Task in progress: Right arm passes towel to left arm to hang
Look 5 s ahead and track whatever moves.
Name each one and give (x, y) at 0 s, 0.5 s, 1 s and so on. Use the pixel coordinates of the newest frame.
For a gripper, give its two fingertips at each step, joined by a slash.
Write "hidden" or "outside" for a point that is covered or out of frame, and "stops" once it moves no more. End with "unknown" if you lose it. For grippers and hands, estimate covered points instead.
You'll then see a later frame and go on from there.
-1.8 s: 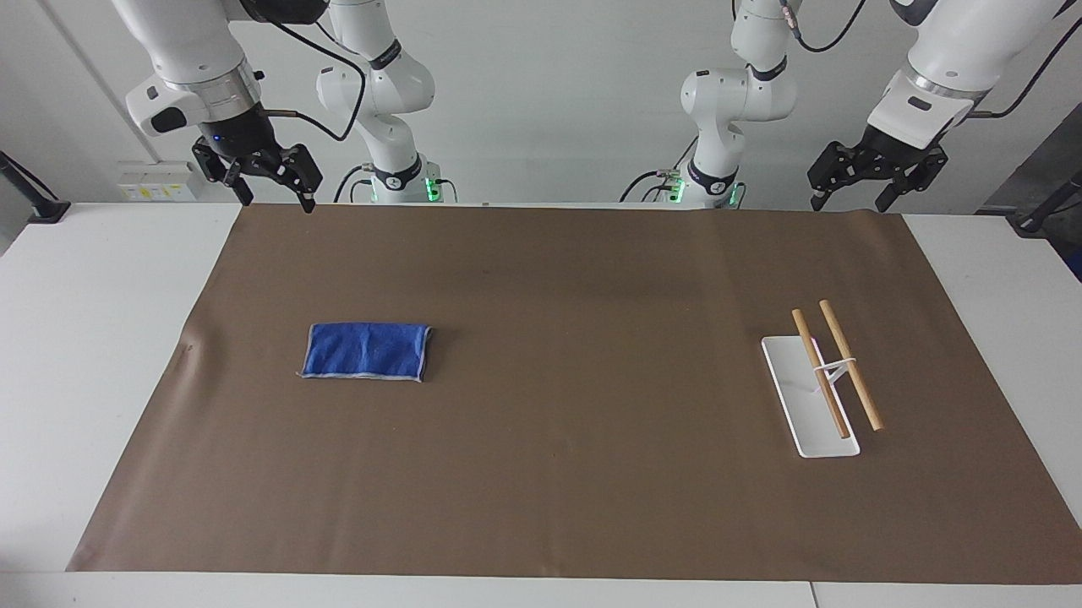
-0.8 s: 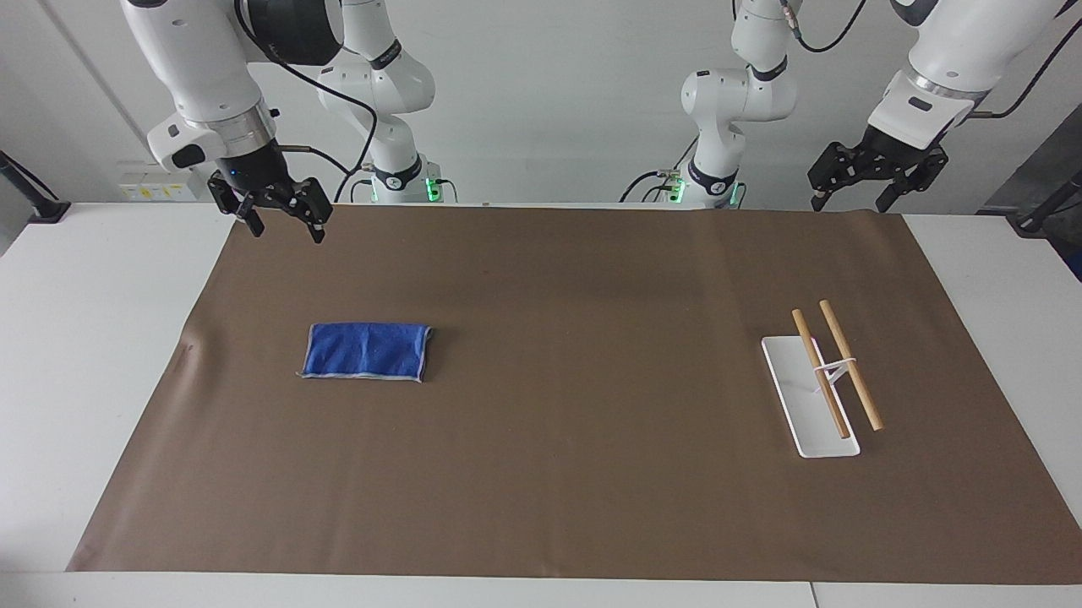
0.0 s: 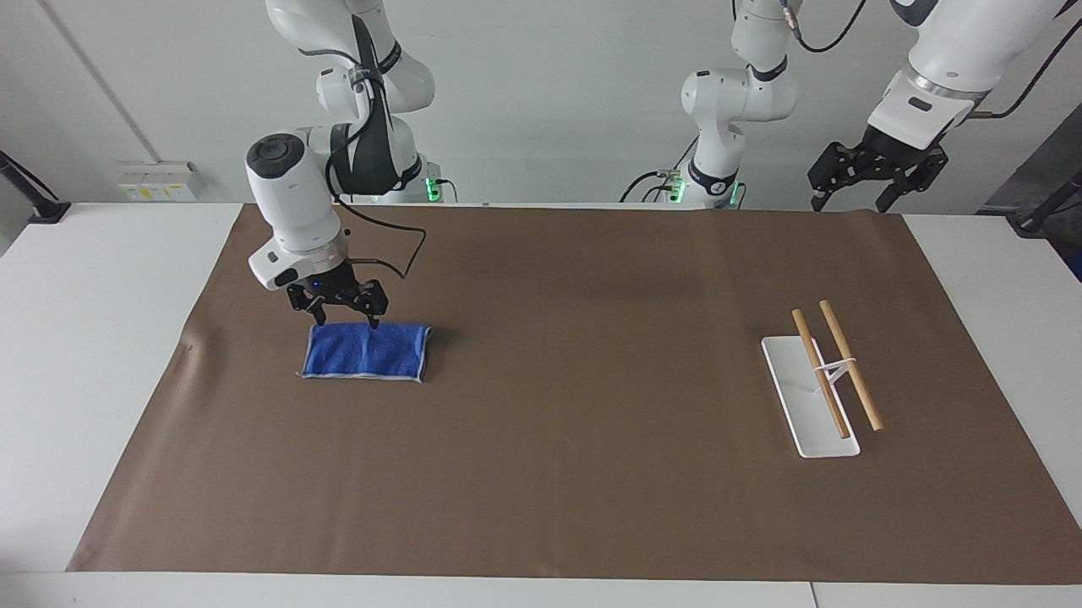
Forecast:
blue towel: (365, 351) (365, 351) (365, 351) (368, 356) (388, 348) (416, 336) (499, 299) (563, 276) (585, 267) stops
robot's left gripper: (819, 207)/(879, 207) (819, 207)/(879, 207) (819, 207)/(879, 207) (819, 207)/(879, 207) (819, 207)/(879, 207) (819, 207)/(879, 207) (809, 211)/(870, 212) (723, 246)/(770, 248) (653, 260)/(681, 248) (612, 271)/(624, 252) (601, 277)/(601, 264)
robot's right gripper: (324, 322)/(373, 325) (338, 346)/(384, 347) (340, 355)/(385, 353) (355, 358)/(378, 358) (376, 348)/(378, 348) (403, 325)/(405, 325) (486, 294)/(488, 293) (552, 271)/(553, 270) (575, 262)/(577, 261) stops

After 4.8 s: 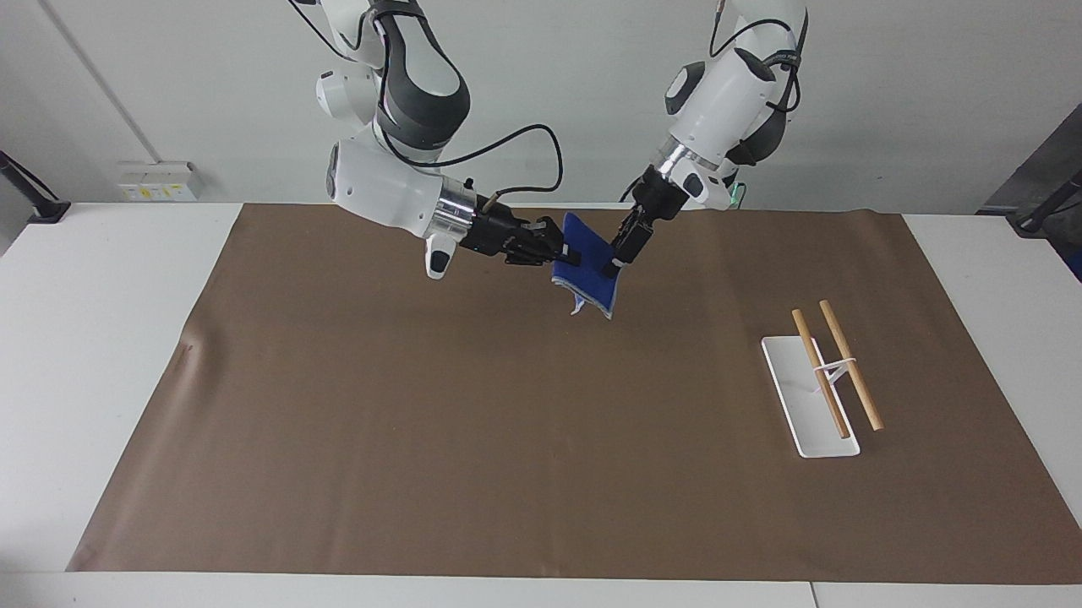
blue towel: (587, 265) (587, 267) (594, 270) (652, 306) (726, 332) (790, 350) (834, 361) (850, 363) (830, 366) stops
robot's left gripper: (607, 276)/(611, 256) (603, 276)/(602, 272) (613, 278)/(613, 278) (658, 297)/(658, 296) (746, 322)/(746, 321) (838, 338)/(838, 337) (895, 354)/(894, 354) (918, 358)/(914, 357) (960, 355)/(914, 343) (984, 334)/(921, 317) (859, 339)/(834, 317)
robot's right gripper: (577, 261)/(578, 261) (575, 263)/(577, 262) (579, 264)/(580, 263) (537, 291)/(561, 281) (435, 314)/(487, 308) (359, 273)/(416, 273) (320, 232)/(378, 237) (253, 212)/(310, 220) (241, 209)/(298, 217) (249, 208)/(304, 218) (253, 204)/(310, 210)

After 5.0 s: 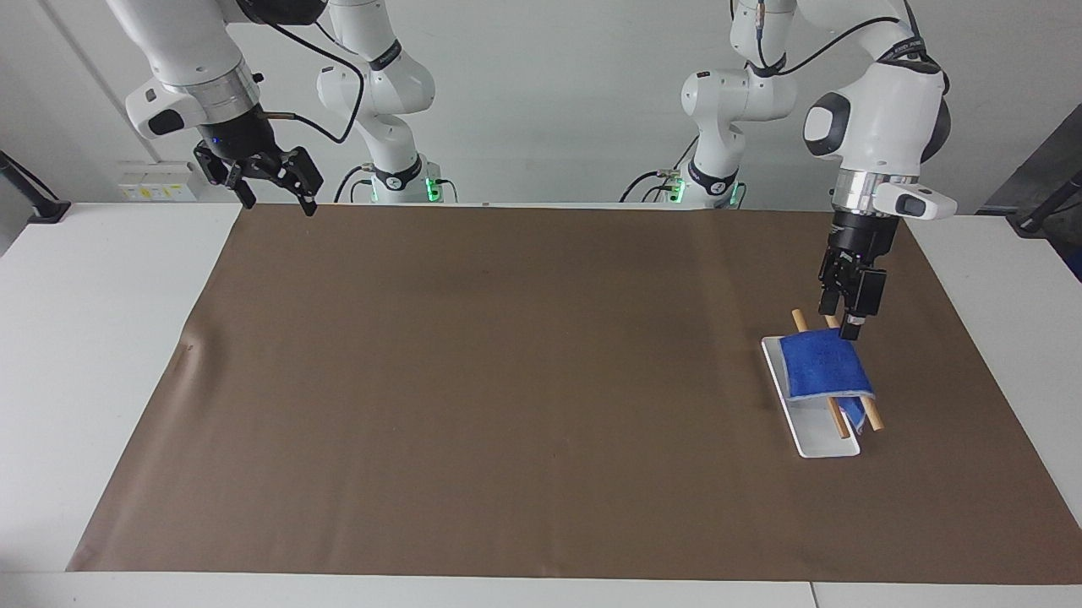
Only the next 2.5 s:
robot's left gripper: (850, 338)/(830, 316) (821, 318)/(854, 306) (837, 269)/(901, 268) (828, 224)/(894, 229) (818, 208)/(882, 213) (817, 210)/(879, 213)

